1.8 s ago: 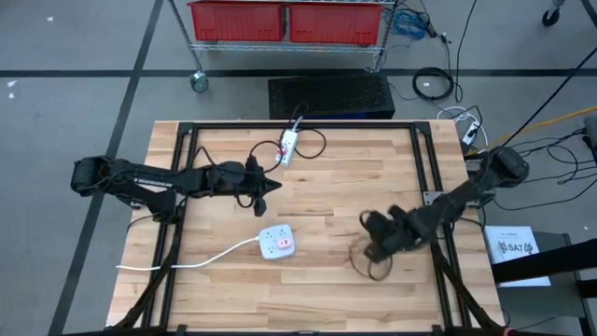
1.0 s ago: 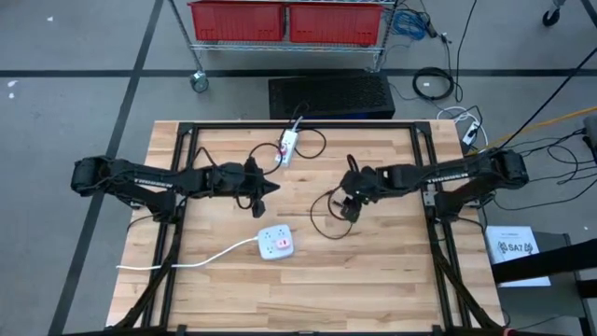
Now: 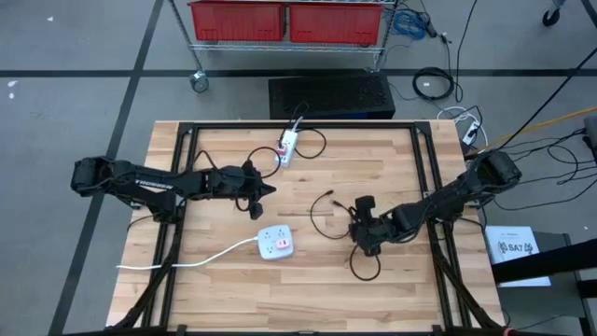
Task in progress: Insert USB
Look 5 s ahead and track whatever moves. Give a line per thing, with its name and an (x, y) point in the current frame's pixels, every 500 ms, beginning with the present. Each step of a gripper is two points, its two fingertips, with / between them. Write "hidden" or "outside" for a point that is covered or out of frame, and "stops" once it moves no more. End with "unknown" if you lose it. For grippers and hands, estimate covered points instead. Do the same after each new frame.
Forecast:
black USB cable: (331, 216) (328, 214) (321, 208) (309, 192) (303, 179) (300, 172) (298, 173) (298, 173) (298, 173) (295, 175) (286, 187)
robot's left gripper: (275, 189)/(275, 189) (275, 188)/(275, 188) (278, 186)/(278, 186) (282, 187)/(282, 188) (285, 198)/(285, 198) (296, 193)/(297, 200) (303, 187)/(304, 198) (310, 185)/(311, 195) (310, 191)/(311, 192) (305, 192)/(305, 193) (293, 197)/(293, 198)
robot's right gripper: (353, 231)/(352, 219) (347, 232)/(345, 222) (336, 221)/(336, 221) (320, 205)/(320, 205) (315, 177)/(315, 177) (307, 176)/(307, 176) (306, 177)/(306, 177) (305, 177)/(305, 177) (305, 177)/(305, 177) (312, 176)/(312, 175) (330, 182)/(331, 178)

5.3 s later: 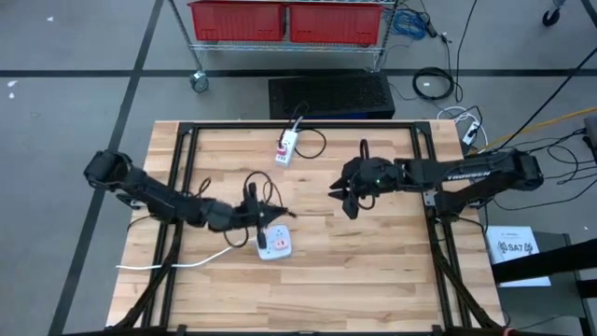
black USB cable: (278, 201) (276, 213) (274, 225) (273, 230) (273, 230) (273, 230) (273, 230) (275, 231) (277, 226) (279, 225) (284, 225)
white square power strip: (273, 242) (273, 242) (273, 242) (273, 241) (272, 241) (272, 241) (272, 241) (277, 239) (264, 233) stops
robot's left gripper: (288, 210)/(288, 211) (284, 229)/(284, 230) (288, 239)/(288, 240) (287, 242)/(288, 242) (286, 238)/(286, 238) (285, 236)/(285, 237) (282, 237)/(282, 238) (291, 238)/(291, 238) (291, 235)/(291, 235) (291, 233)/(291, 233) (303, 242)/(303, 243)
robot's right gripper: (329, 194)/(330, 188) (328, 205)/(330, 200) (328, 215)/(330, 209) (328, 217)/(330, 210) (328, 217)/(330, 210) (328, 217)/(330, 210) (328, 217)/(330, 210) (328, 217)/(330, 210) (328, 217)/(330, 211) (331, 222)/(332, 216) (336, 243)/(336, 236)

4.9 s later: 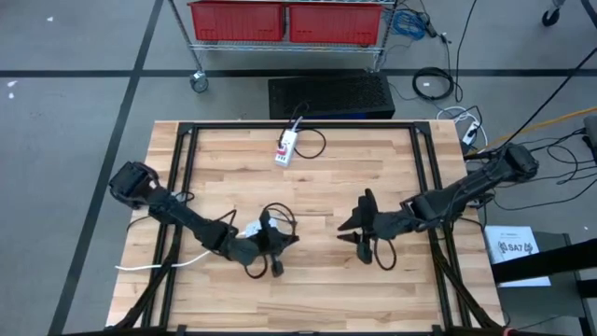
black USB cable: (283, 224) (289, 228) (296, 232) (310, 225) (327, 206) (327, 201) (327, 200) (327, 201) (333, 213) (339, 227) (332, 258)
white square power strip: (263, 233) (263, 233) (263, 233) (261, 236) (257, 237) (251, 240) (241, 243) (236, 245) stops
robot's left gripper: (299, 239)/(299, 239) (305, 266)/(305, 266) (306, 261)/(306, 262) (307, 246)/(306, 250) (303, 215)/(306, 224) (305, 206)/(310, 214) (309, 203)/(314, 211) (316, 207)/(317, 209) (320, 223)/(320, 224) (322, 231)/(322, 232) (320, 253)/(320, 253)
robot's right gripper: (338, 237)/(338, 230) (314, 256)/(313, 246) (301, 256)/(300, 249) (304, 235)/(304, 235) (319, 211)/(319, 211) (315, 201)/(315, 201) (314, 201)/(314, 201) (314, 202)/(314, 202) (317, 217)/(319, 215) (349, 250)/(349, 242) (335, 262)/(335, 254)

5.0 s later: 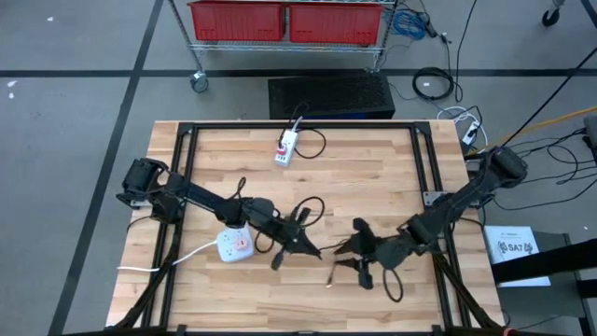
black USB cable: (332, 258) (318, 242) (316, 242) (316, 246) (313, 244) (309, 242) stops
robot's left gripper: (320, 253)/(320, 253) (311, 253)/(311, 253) (311, 253)/(311, 253) (311, 252)/(311, 253) (302, 260)/(302, 261) (297, 264)/(297, 264) (299, 260)/(299, 260) stops
robot's right gripper: (335, 262)/(335, 254) (311, 257)/(309, 249) (307, 259)/(305, 253) (303, 255)/(303, 255) (306, 263)/(304, 257) (306, 262)/(302, 255) (304, 260)/(298, 250) stops

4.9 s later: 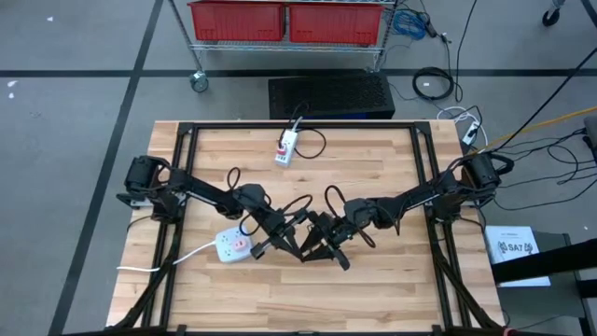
black USB cable: (306, 239) (308, 241) (309, 242) (307, 241) (307, 243) (306, 243) (306, 245) (307, 243) (311, 240) (316, 240) (321, 239)
robot's left gripper: (300, 258)/(300, 258) (299, 259)/(299, 259) (299, 255)/(299, 255) (303, 248)/(303, 248) (292, 256)/(292, 256) (297, 253)/(297, 253) (297, 254)/(297, 254) (302, 248)/(300, 250) (288, 242)/(282, 245) (261, 252)/(261, 252) (251, 241)/(251, 242)
robot's right gripper: (301, 259)/(298, 253) (304, 264)/(298, 253) (309, 274)/(302, 262) (302, 270)/(295, 257) (306, 270)/(301, 258) (293, 263)/(290, 251) (291, 257)/(291, 255) (291, 256)/(291, 256) (296, 254)/(296, 254) (305, 255)/(305, 255) (310, 253)/(310, 253)

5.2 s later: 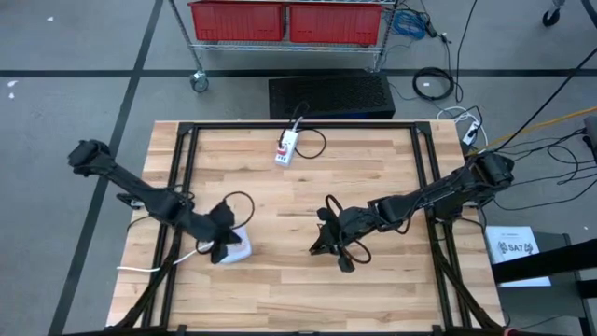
black USB cable: (323, 239) (323, 237) (320, 233) (308, 231) (299, 226) (300, 224) (301, 221) (301, 219) (302, 219) (307, 215) (312, 211)
white square power strip: (233, 245) (234, 245) (240, 243) (264, 236) (261, 239) (256, 241) (250, 243) (243, 245) (234, 246) stops
robot's left gripper: (241, 240)/(241, 240) (210, 246)/(210, 246) (220, 237)/(220, 237) (248, 223)/(248, 223) (255, 231)/(255, 231) (268, 224)/(268, 224) (295, 215)/(294, 223) (304, 222)/(301, 231) (306, 227)/(304, 231) (305, 227)/(305, 227) (306, 222)/(305, 222)
robot's right gripper: (311, 253)/(311, 253) (313, 249)/(313, 249) (310, 238)/(310, 238) (300, 247)/(300, 247) (293, 237)/(292, 237) (295, 222)/(295, 222) (298, 234)/(297, 234) (298, 235)/(298, 235) (297, 234)/(297, 234) (297, 230)/(295, 227) (311, 218)/(307, 209)

